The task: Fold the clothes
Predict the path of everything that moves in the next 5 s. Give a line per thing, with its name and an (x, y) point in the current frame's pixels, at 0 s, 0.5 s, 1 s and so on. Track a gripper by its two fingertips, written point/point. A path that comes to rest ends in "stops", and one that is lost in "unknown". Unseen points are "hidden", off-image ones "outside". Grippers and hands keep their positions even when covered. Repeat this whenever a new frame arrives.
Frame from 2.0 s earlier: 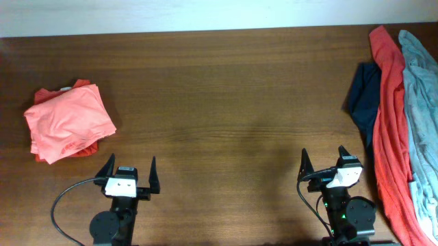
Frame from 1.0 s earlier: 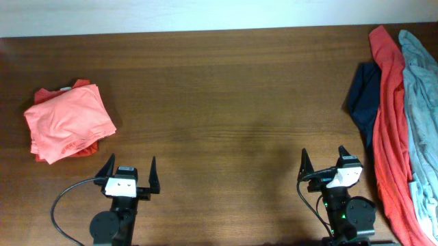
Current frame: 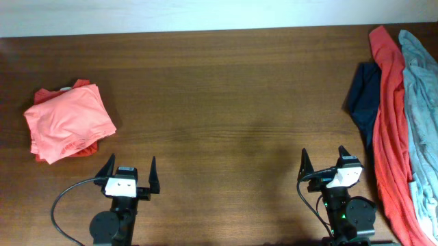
light blue t-shirt: (423, 128) (423, 128) (423, 128) (423, 128) (423, 128) (423, 128) (423, 128) (423, 128) (423, 128) (416, 124) (381, 108)
robot's left gripper: (114, 155)/(151, 157) (114, 155)/(151, 157) (114, 155)/(151, 157) (117, 156)/(154, 159) (108, 143)/(148, 146) (107, 126)/(147, 128) (107, 128)/(147, 130) stops
robot's right gripper: (304, 150)/(339, 147) (304, 150)/(339, 147) (303, 150)/(338, 147) (304, 151)/(337, 148) (305, 135)/(340, 134) (339, 101)/(375, 107) (411, 114)/outside (407, 128)/(433, 144) (422, 137)/(422, 137) (407, 115)/(407, 115) (296, 98)/(296, 98)

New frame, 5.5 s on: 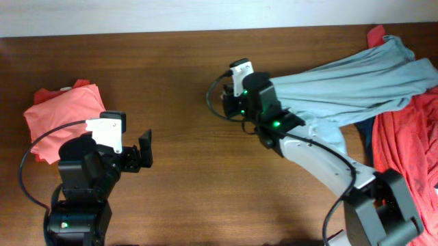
light blue t-shirt: (346, 93) (334, 95) (332, 96) (332, 96) (332, 96) (286, 98) (224, 96) stops
robot's left gripper: (108, 129)/(147, 131) (120, 112)/(157, 116) (193, 108)/(220, 119) (214, 115)/(239, 123) (230, 116)/(238, 119) (216, 113)/(216, 113) (115, 80)/(144, 72) (145, 144)/(174, 136) (152, 149)/(173, 140) (150, 143)/(170, 134) (153, 144)/(168, 138)
robot's right gripper: (225, 86)/(225, 86) (255, 83)/(287, 77) (318, 102)/(355, 106) (321, 110)/(358, 115) (321, 110)/(358, 116) (321, 111)/(358, 116) (320, 111)/(357, 116) stops

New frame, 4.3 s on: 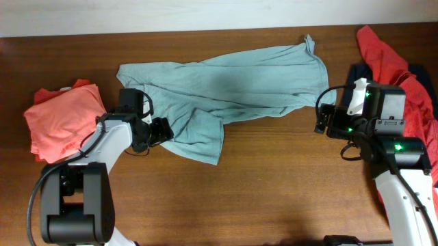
light blue t-shirt: (223, 95) (223, 95) (223, 96) (212, 104) (207, 108) (207, 108) (201, 115) stops
robot's left gripper: (152, 143)/(172, 134) (152, 142)/(168, 135) (160, 142)/(160, 142) (131, 148)/(131, 148) (116, 147)/(116, 147) stops
robot's right gripper: (318, 112)/(354, 117) (318, 112)/(354, 117) (318, 112)/(354, 118) (314, 117)/(349, 122) (303, 129)/(333, 134) (292, 127)/(309, 129) (291, 154)/(292, 154) (304, 102)/(319, 105) (302, 139)/(320, 142) (283, 154)/(299, 153) (289, 153)/(304, 152)

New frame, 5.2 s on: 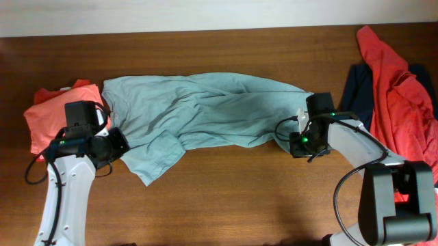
light blue t-shirt: (201, 117) (201, 117) (200, 119) (197, 117) (197, 117) (197, 117) (197, 117) (197, 117) (197, 117) (198, 122) (211, 142)
robot's left gripper: (118, 148)/(118, 148) (118, 148)/(118, 148) (118, 148)/(118, 148) (118, 148)/(118, 148) (118, 148)/(118, 148) (118, 148)/(118, 148) (118, 148)/(118, 148) (118, 148)/(118, 148) (119, 141)/(119, 141) (89, 109)/(89, 109) (35, 104)/(35, 104)
robot's right gripper: (291, 152)/(302, 151) (292, 152)/(301, 152) (293, 167)/(293, 167) (311, 126)/(332, 130) (300, 134)/(315, 136) (291, 142)/(304, 144) (289, 136)/(302, 138) (295, 136)/(296, 136) (309, 131)/(309, 131) (354, 99)/(354, 99) (421, 95)/(421, 95)

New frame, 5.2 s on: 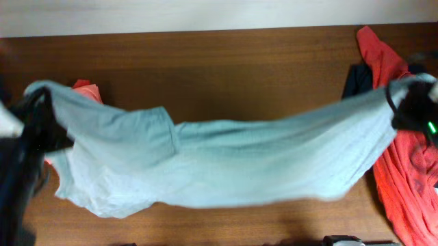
light blue t-shirt: (219, 154) (224, 123) (230, 91) (232, 87) (231, 119) (231, 120) (227, 110) (228, 108) (228, 105) stops
robot's left gripper: (46, 86)/(46, 86) (94, 16)/(94, 16) (88, 21)/(88, 21) (135, 125)/(135, 125) (135, 162)/(135, 162) (133, 174)/(133, 174) (130, 136)/(130, 136) (132, 131)/(132, 131) (133, 120)/(133, 120) (133, 114)/(133, 114) (131, 108)/(132, 108)
robot's right gripper: (406, 81)/(406, 81) (352, 49)/(352, 49) (393, 51)/(393, 51) (356, 127)/(356, 127) (342, 170)/(342, 170) (346, 167)/(346, 168) (344, 142)/(344, 142) (343, 132)/(343, 132) (347, 125)/(347, 125) (345, 117)/(345, 117) (345, 114)/(346, 114)

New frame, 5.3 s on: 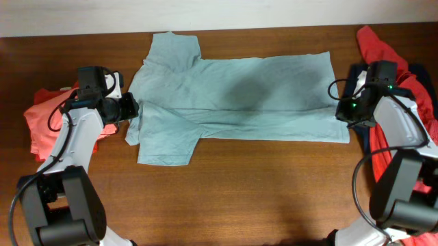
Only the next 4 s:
robot's left gripper: (127, 110)/(137, 107) (131, 140)/(142, 136) (137, 156)/(148, 152) (157, 140)/(157, 140) (135, 92)/(149, 85) (132, 121)/(147, 113) (135, 126)/(144, 122) (138, 138)/(142, 136) (121, 155)/(124, 154)
robot's right gripper: (337, 114)/(349, 118) (331, 124)/(347, 129) (330, 129)/(347, 134) stops

